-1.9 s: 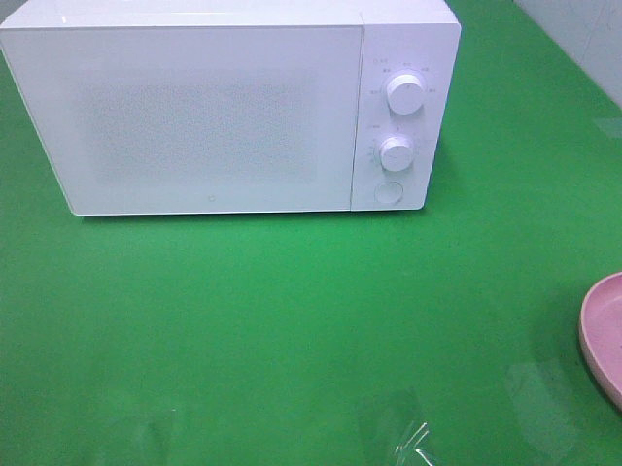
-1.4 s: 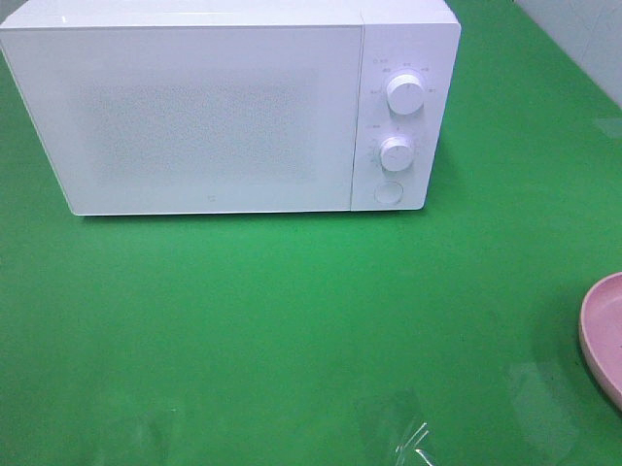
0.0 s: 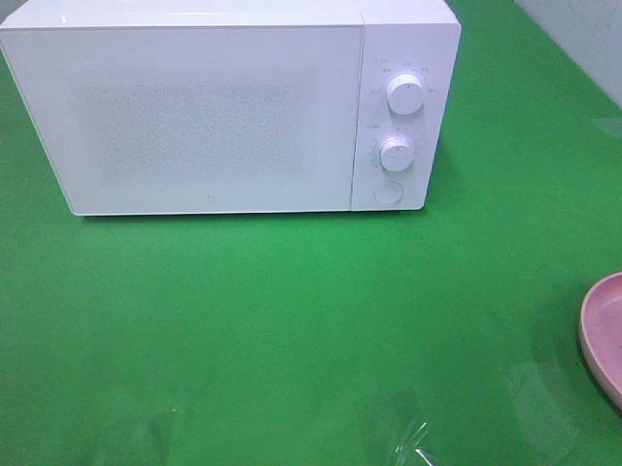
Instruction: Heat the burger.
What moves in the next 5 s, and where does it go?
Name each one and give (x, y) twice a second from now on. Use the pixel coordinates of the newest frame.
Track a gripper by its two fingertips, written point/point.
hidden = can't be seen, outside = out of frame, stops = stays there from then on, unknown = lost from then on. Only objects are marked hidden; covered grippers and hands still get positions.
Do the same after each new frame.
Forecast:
black robot gripper: outside outside (587, 70)/(585, 85) (567, 89)/(563, 103) (533, 121)/(527, 132) (496, 155)/(489, 164) (461, 187)/(454, 193) (458, 202)/(452, 210) (466, 214)/(462, 223) (459, 218)/(455, 228) (439, 221)/(436, 230)

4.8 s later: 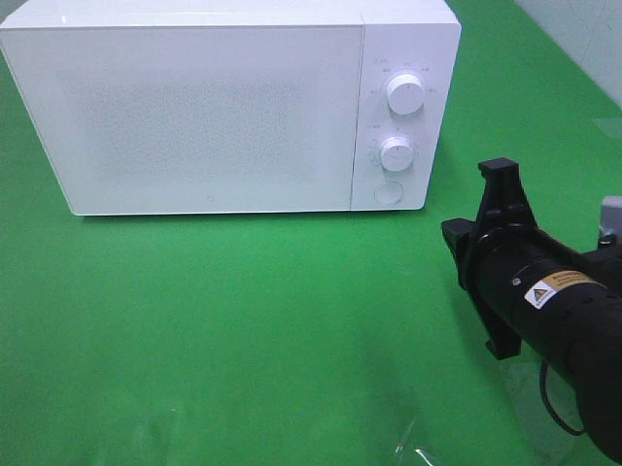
white microwave door: (198, 124) (198, 124) (198, 124) (198, 124) (198, 124) (198, 124) (198, 124) (198, 124) (193, 135) (174, 163) (129, 202)
black robot gripper: (450, 222)/(446, 231) (422, 219)/(421, 228) (402, 202)/(401, 211) (398, 191)/(398, 200) (391, 187)/(391, 196) (389, 187)/(389, 196) (388, 186)/(388, 195) (386, 186)/(386, 194) stops

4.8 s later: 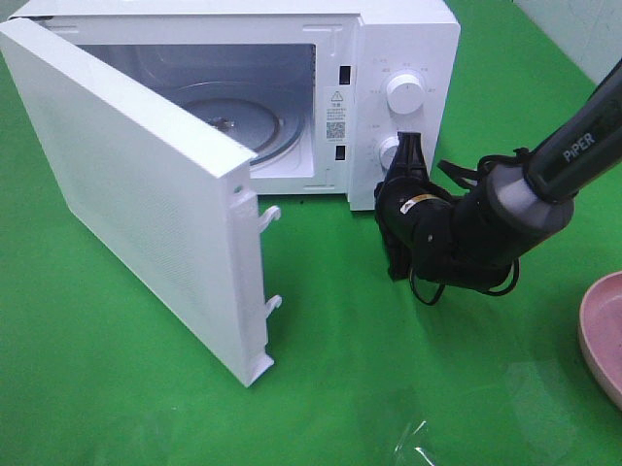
white microwave door: (140, 195) (111, 212) (100, 219) stops
black robot gripper: (382, 186)/(382, 195) (381, 183)/(381, 192) (382, 178)/(380, 187) (384, 186)/(380, 194) (409, 241)/(406, 241) (453, 302)/(459, 291) (509, 290)/(554, 275) (566, 313)/(619, 298) (573, 334)/(620, 322) (558, 355)/(620, 342) (547, 368)/(620, 356)

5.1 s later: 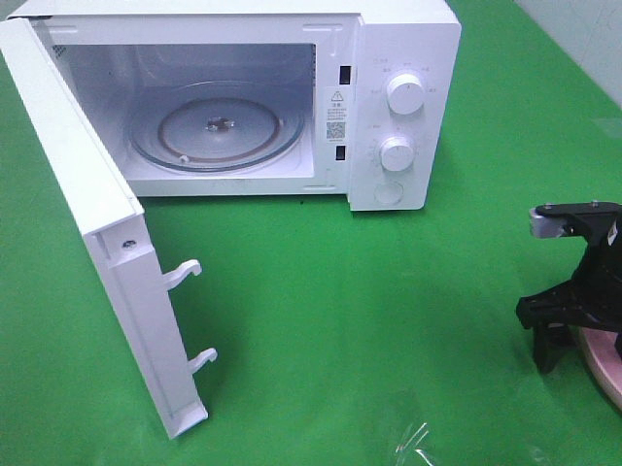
pink plate: (620, 346) (620, 344) (620, 342) (620, 340) hidden hidden hidden hidden (620, 283) (615, 280) (585, 273)
burger: hidden hidden hidden hidden hidden hidden hidden hidden hidden (614, 243) (577, 228)
black robot gripper: (544, 371)/(620, 358) (554, 371)/(616, 362) (575, 370)/(609, 361) (592, 367)/(608, 358) (602, 359)/(616, 351) (611, 351)/(620, 343) (615, 343)/(620, 333) (619, 335)/(620, 323) (620, 335)/(620, 321) (610, 344)/(613, 329) (586, 347)/(590, 330)

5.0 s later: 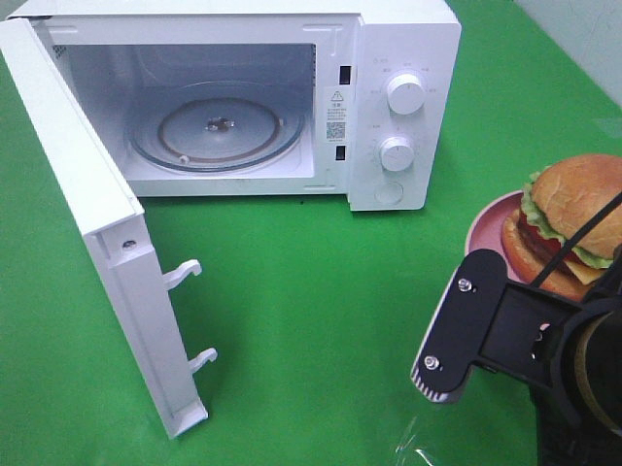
pink plate: (585, 273) (498, 270) (435, 269) (393, 242) (383, 236) (380, 237) (379, 240) (384, 249) (369, 244) (349, 235) (318, 213)
burger: (577, 228) (474, 215) (401, 217) (356, 195) (346, 192) (343, 196) (342, 201) (347, 210) (334, 204) (316, 194) (290, 173)
black robot gripper: (586, 347)/(590, 330) (520, 347)/(523, 330) (473, 344)/(474, 327) (452, 312)/(451, 295) (453, 299)/(451, 283) (457, 294)/(456, 278) (462, 291)/(462, 275) (464, 295)/(465, 280) (449, 290)/(450, 274) (422, 279)/(423, 264) (379, 254)/(380, 240)

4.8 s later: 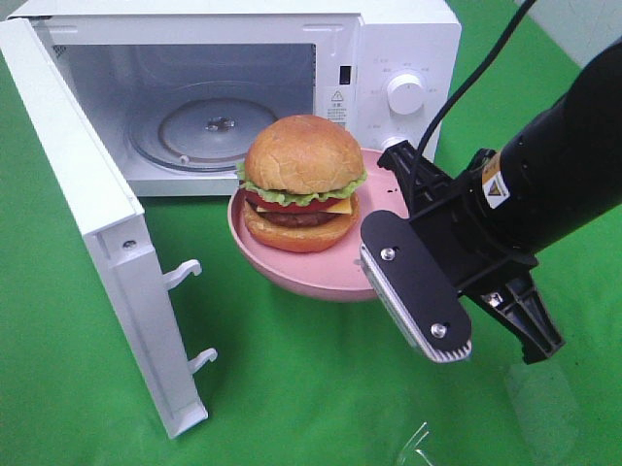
pink plate: (330, 224) (299, 196) (276, 177) (261, 170) (246, 165) (231, 161) (218, 156) (215, 146) (218, 132) (221, 117) (220, 109)
burger: (301, 184) (273, 155) (254, 136) (239, 132) (225, 128) (212, 125) (200, 121) (200, 113) (206, 102) (210, 89) (208, 83)
black robot gripper: (396, 267)/(397, 252) (355, 235)/(356, 221) (327, 215)/(328, 201) (310, 210)/(311, 196) (292, 205)/(293, 191) (272, 199)/(273, 186) (254, 193)/(255, 181) (244, 182)/(245, 170) (239, 167)/(240, 155) (237, 151)/(238, 139) (234, 143)/(235, 132)

